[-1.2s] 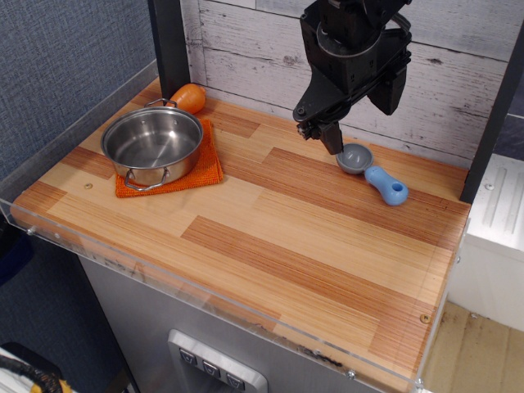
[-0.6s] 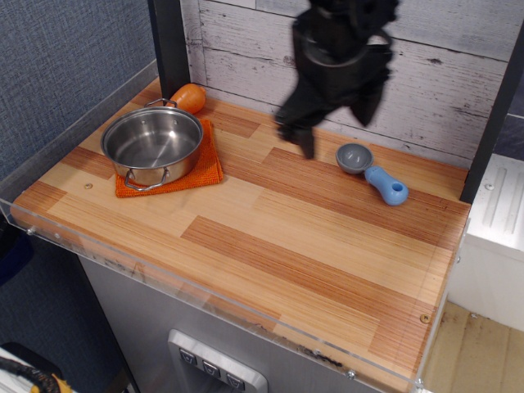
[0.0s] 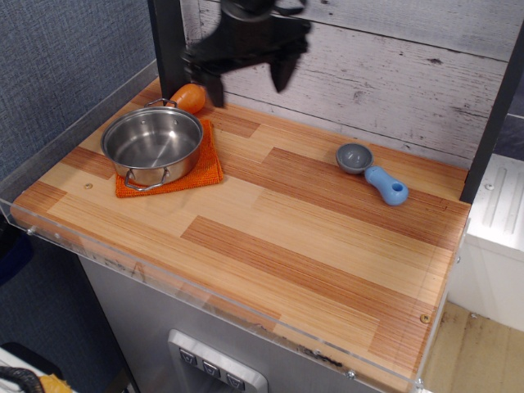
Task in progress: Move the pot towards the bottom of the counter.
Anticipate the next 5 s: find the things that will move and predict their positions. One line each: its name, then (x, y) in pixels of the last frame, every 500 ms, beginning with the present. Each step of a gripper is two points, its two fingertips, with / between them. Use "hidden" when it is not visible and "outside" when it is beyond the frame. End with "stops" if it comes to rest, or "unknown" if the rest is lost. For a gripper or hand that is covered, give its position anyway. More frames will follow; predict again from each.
stainless steel pot: (152, 146) (152, 146) (152, 146) (152, 146) (152, 146) (154, 147) (159, 134) (170, 100) (194, 116) (221, 145) (274, 190)
black robot gripper: (219, 107)/(279, 92) (171, 89)/(230, 81) (156, 114)/(213, 109) (159, 141)/(214, 136) (178, 152)/(219, 149) (194, 145)/(214, 144) (196, 122)/(208, 121) (194, 78)/(205, 77) (213, 92)/(225, 92) (238, 119)/(250, 121) (295, 173)/(309, 178)

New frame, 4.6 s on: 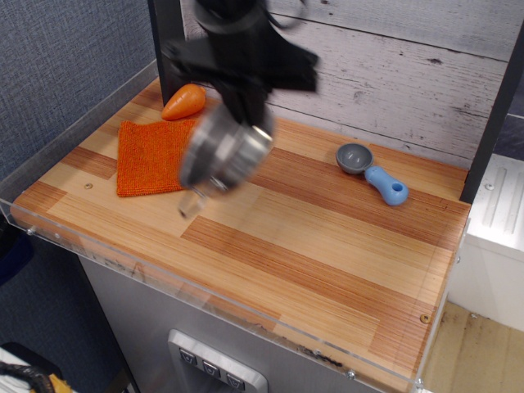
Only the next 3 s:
stainless steel pot: (227, 151) (286, 199) (302, 236) (261, 248) (266, 248) (271, 249) (271, 249)
black robot gripper: (243, 124)/(255, 127) (308, 185)/(323, 190) (332, 235)/(348, 243) (302, 263)/(317, 271) (291, 260)/(329, 276) (280, 245)/(344, 267) (279, 207)/(348, 222)

